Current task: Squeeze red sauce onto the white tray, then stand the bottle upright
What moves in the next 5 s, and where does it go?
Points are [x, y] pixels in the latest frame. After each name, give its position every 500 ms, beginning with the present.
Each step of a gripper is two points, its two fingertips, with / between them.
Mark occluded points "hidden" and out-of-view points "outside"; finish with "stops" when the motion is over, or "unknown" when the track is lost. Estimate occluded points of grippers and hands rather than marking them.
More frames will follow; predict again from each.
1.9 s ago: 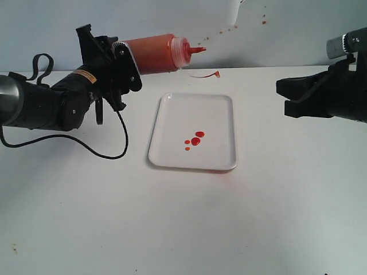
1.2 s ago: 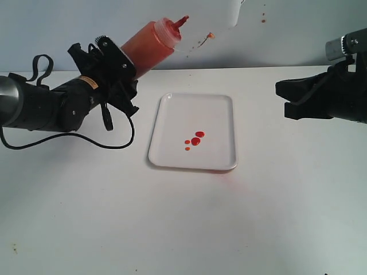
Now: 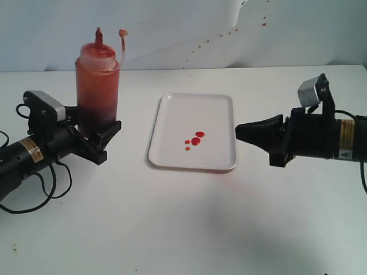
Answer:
red sauce squeeze bottle: [98, 93] [112, 105] [113, 106] [112, 113] [111, 121] [110, 130] [109, 140] [108, 145] stops
robot's left gripper: [97, 108]/[121, 123] [110, 117]/[131, 136] [111, 117]/[131, 137] [118, 125]/[136, 148] [119, 138]/[135, 162] [117, 146]/[132, 170] [111, 153]/[126, 177] [106, 151]/[127, 181] [103, 150]/[128, 181] [103, 150]/[128, 182] [103, 153]/[127, 186]
robot's right gripper: [237, 130]/[237, 130] [158, 133]/[190, 96] [107, 113]/[149, 80] [83, 114]/[119, 91] [89, 126]/[118, 106] [88, 139]/[116, 119] [86, 150]/[115, 130] [85, 152]/[114, 131] [85, 149]/[115, 129] stops

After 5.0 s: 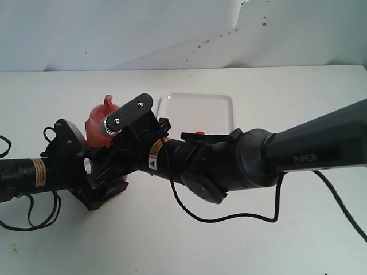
red sauce squeeze bottle: [107, 147] [113, 141] [102, 157] [91, 172] [86, 179] stops
robot's left gripper: [103, 153]/[127, 186] [65, 139]/[91, 176] outside/[40, 117] outside/[36, 112] outside/[36, 112] outside/[37, 112] outside/[37, 112] outside/[38, 113] outside/[40, 113] outside/[43, 113] [1, 91]/[46, 116]
robot's right gripper: [87, 150]/[116, 129] [93, 144]/[122, 124] [72, 178]/[99, 151] [63, 187]/[90, 158] [64, 188]/[91, 158] [54, 194]/[95, 150] [64, 199]/[105, 154] [68, 205]/[110, 157] [78, 237]/[119, 179] [88, 240]/[131, 177] [123, 229]/[169, 159]

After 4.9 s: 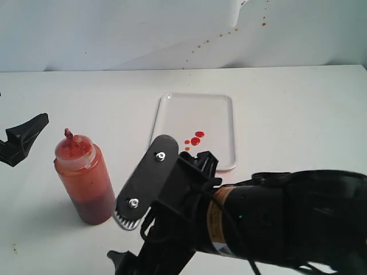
robot's left gripper: [1, 91]/[46, 116] [1, 92]/[46, 115] [7, 95]/[49, 119] [5, 95]/[48, 117] outside/[41, 107] [1, 95]/[34, 104] [22, 103]/[22, 103] [22, 103]/[22, 103] [22, 103]/[22, 103] [22, 103]/[22, 103] outside
robot's right gripper: [113, 254]/[156, 180] [153, 164]/[202, 95] [156, 160]/[202, 87] [199, 121]/[200, 119] [313, 27]/[313, 27] outside outside outside stops

